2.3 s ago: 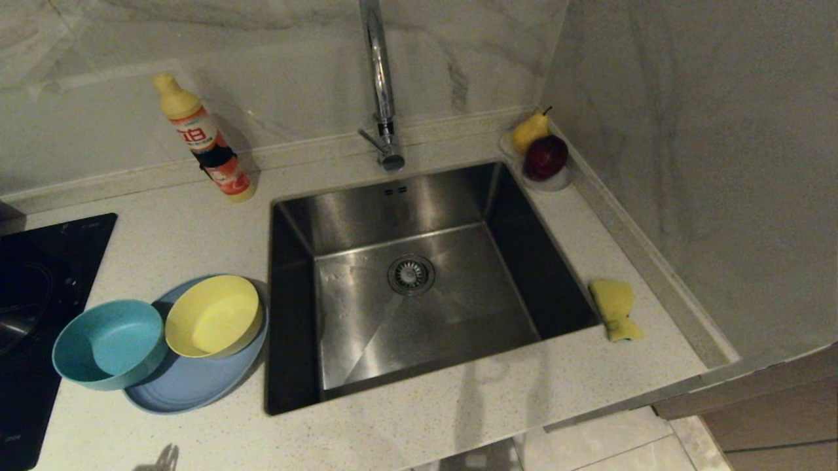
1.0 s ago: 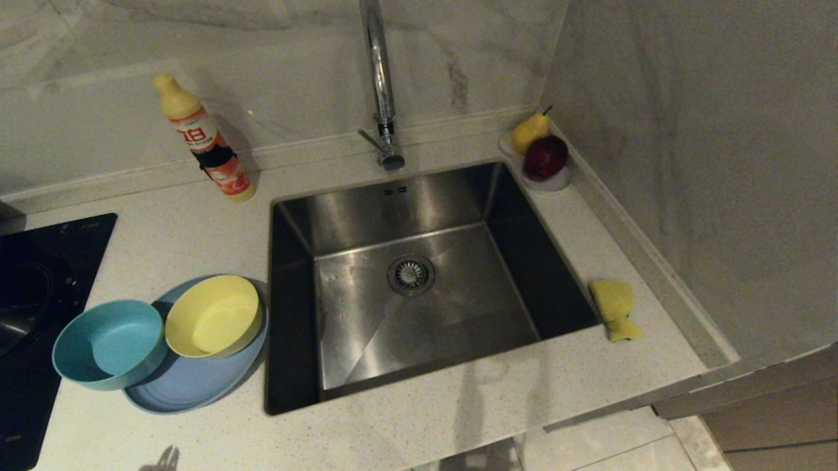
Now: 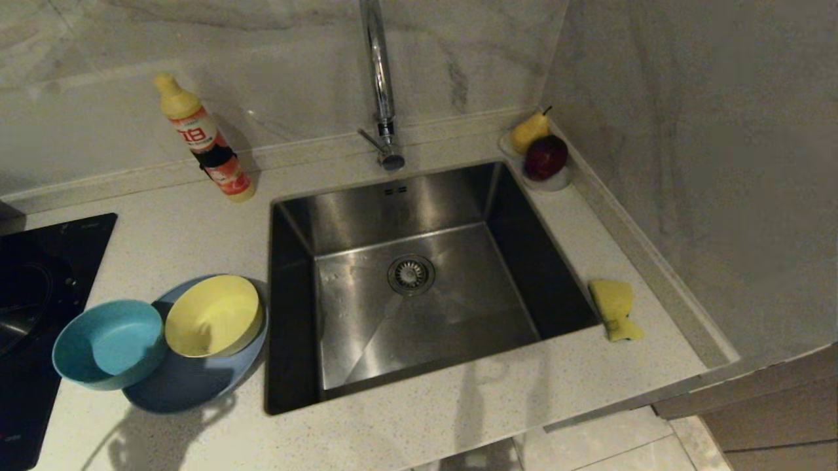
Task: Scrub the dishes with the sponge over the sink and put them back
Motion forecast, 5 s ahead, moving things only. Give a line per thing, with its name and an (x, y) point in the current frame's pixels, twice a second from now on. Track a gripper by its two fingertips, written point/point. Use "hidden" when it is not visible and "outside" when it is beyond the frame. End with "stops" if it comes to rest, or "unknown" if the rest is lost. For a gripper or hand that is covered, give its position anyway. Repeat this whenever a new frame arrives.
robot's left gripper: outside (71, 136)/(72, 136) (183, 118)/(184, 118) (187, 121)/(230, 113) (182, 132)/(239, 119) (183, 141)/(242, 124) (168, 151)/(229, 131) (179, 163)/(238, 144) (187, 163)/(244, 145) (191, 156)/(248, 140) (193, 154)/(251, 140)

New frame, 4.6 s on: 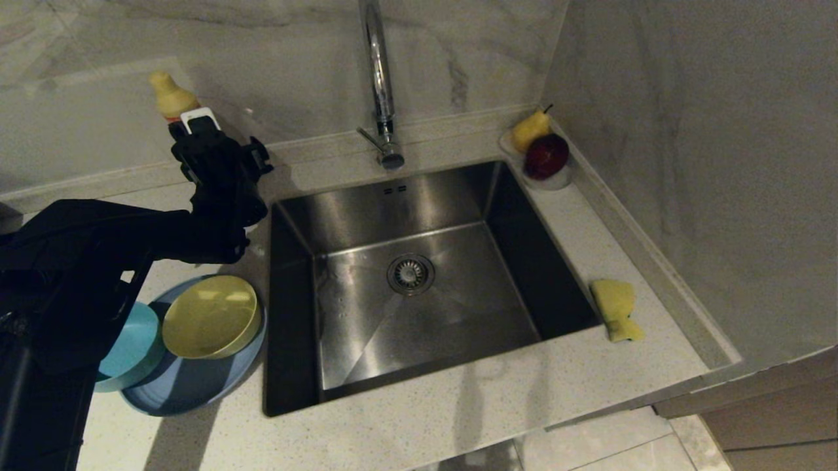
yellow dish soap bottle: (206, 141) (205, 141) (202, 143) (205, 141) (209, 140) (200, 124) (160, 56) (123, 6) (139, 1) (171, 0) (258, 0)
robot's left gripper: (192, 155)/(249, 140) (193, 154)/(250, 140) (191, 158)/(249, 144) (198, 157)/(240, 147) (207, 156)/(234, 150) (194, 140)/(223, 132) (156, 72)/(190, 63) outside outside outside outside

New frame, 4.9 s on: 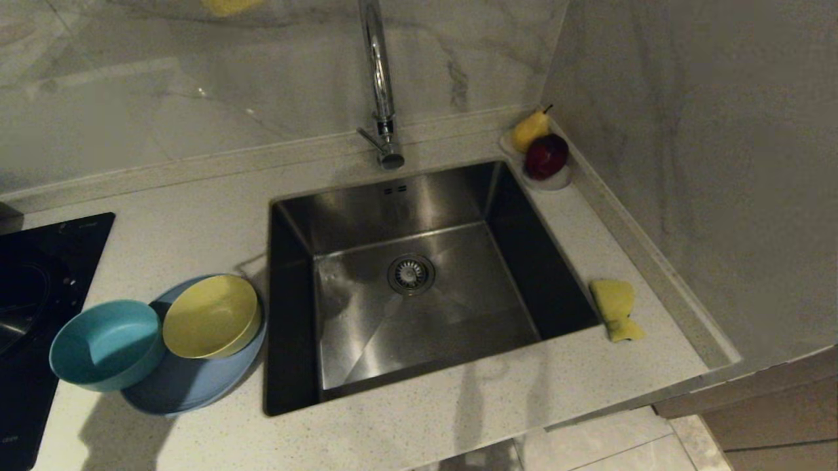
yellow dish soap bottle: (224, 0) (350, 0) (455, 25) (531, 64) (599, 106) (620, 156) (635, 208) (612, 236) (586, 257) (561, 268) (558, 270)
robot's left gripper: outside outside outside (519, 89)/(574, 111) (550, 150)/(597, 174) (570, 175)/(609, 201) (575, 210)/(599, 243) (569, 227)/(579, 260) (550, 231)/(555, 264) (533, 242)/(532, 273) (538, 238)/(531, 269)

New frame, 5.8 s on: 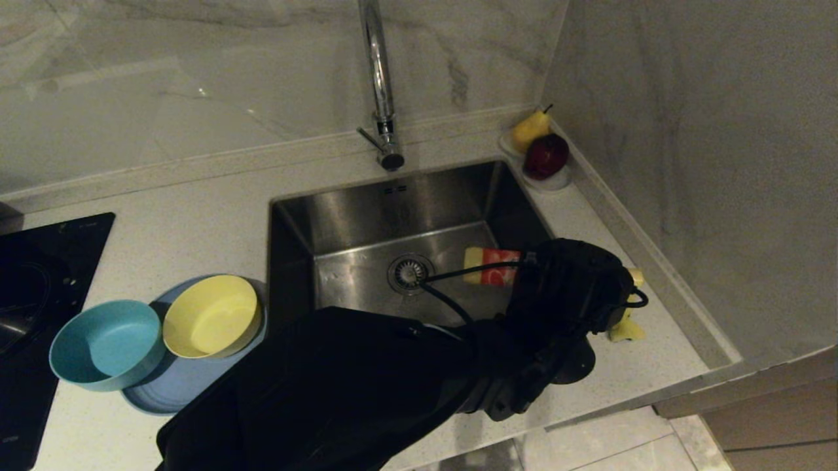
yellow dish soap bottle: (553, 273) (550, 282) (549, 288) (551, 289) (553, 290) (553, 288) stops
robot's left gripper: (528, 244)/(522, 272) (527, 258)/(518, 285) (524, 262)/(516, 289) (522, 263)/(514, 289) (529, 262)/(519, 288) (532, 257)/(520, 283) stops

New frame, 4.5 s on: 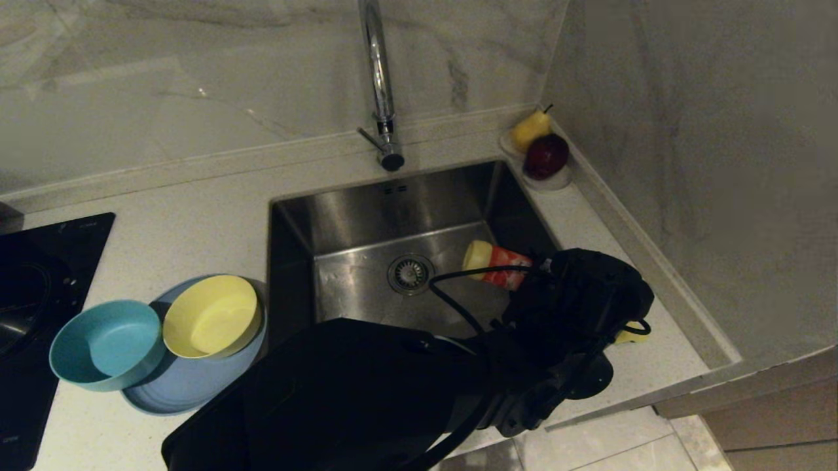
yellow dish soap bottle: (550, 283) (551, 283) (554, 275) (560, 272) (579, 239) (579, 167) (556, 71) (472, 4) (257, 0) (47, 0) (92, 38)
robot's left gripper: (533, 250)/(517, 277) (534, 251)/(518, 278) (535, 242)/(521, 270) (538, 243)/(528, 272) (542, 228)/(550, 257) (535, 183)/(567, 205) (529, 75)/(582, 87) outside outside outside (89, 57)/(130, 40)

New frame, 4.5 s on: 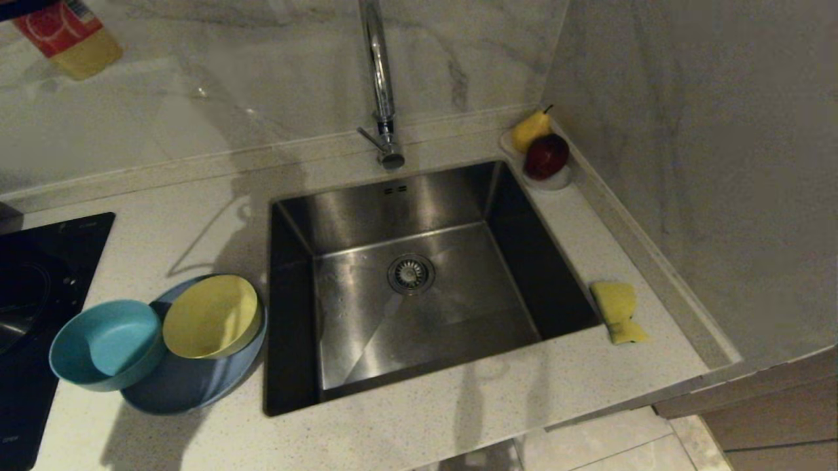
yellow dish soap bottle: (33, 0) (96, 41) (160, 81) (175, 100) (182, 113) (188, 125) (191, 133) (188, 139) stops
robot's left gripper: outside (98, 64)/(138, 48) (168, 111)/(200, 101) (180, 123)/(211, 118) (181, 130)/(210, 125) (182, 131)/(212, 127) (187, 140)/(215, 136) (182, 144)/(211, 139) (180, 151)/(208, 146) (172, 153)/(215, 145) (162, 146)/(216, 136)

